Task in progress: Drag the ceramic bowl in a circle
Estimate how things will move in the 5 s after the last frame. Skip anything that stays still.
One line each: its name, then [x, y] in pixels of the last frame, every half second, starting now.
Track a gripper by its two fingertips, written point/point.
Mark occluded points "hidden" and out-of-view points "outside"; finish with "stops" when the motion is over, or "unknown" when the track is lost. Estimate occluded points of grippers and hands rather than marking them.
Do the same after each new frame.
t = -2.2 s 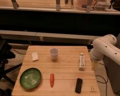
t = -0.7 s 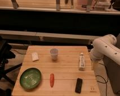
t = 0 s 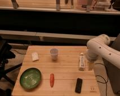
robot's right gripper: [88, 69]/[84, 56] [85, 70]/[79, 56] [79, 70]/[73, 57] [75, 71]/[68, 58] [71, 71]/[63, 59] [68, 72]/[59, 60] [65, 72]/[56, 61] [63, 73]/[52, 63] [62, 74]/[50, 65] [59, 75]/[47, 67] [55, 77]/[42, 70]

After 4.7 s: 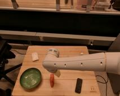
robot's right gripper: [58, 76]/[46, 68] [54, 77]/[41, 71] [50, 78]/[36, 73] [49, 78]/[36, 74] [49, 78]/[35, 75] [49, 78]/[36, 76] [49, 78]/[36, 76] [50, 78]/[36, 76] [50, 78]/[36, 77] stops

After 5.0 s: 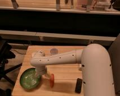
green ceramic bowl: [31, 78] [32, 78] [34, 75] [38, 70] [36, 69] [35, 68] [35, 68] [36, 68] [35, 68] [34, 68] [34, 68]
robot's right gripper: [50, 79]/[37, 78] [47, 79]/[40, 78] [45, 76]/[44, 75] [48, 71]/[47, 71] [46, 71]/[46, 70] [45, 70]/[44, 70] [45, 69]/[44, 69] [45, 70]/[44, 69] [44, 70]/[43, 70] stops

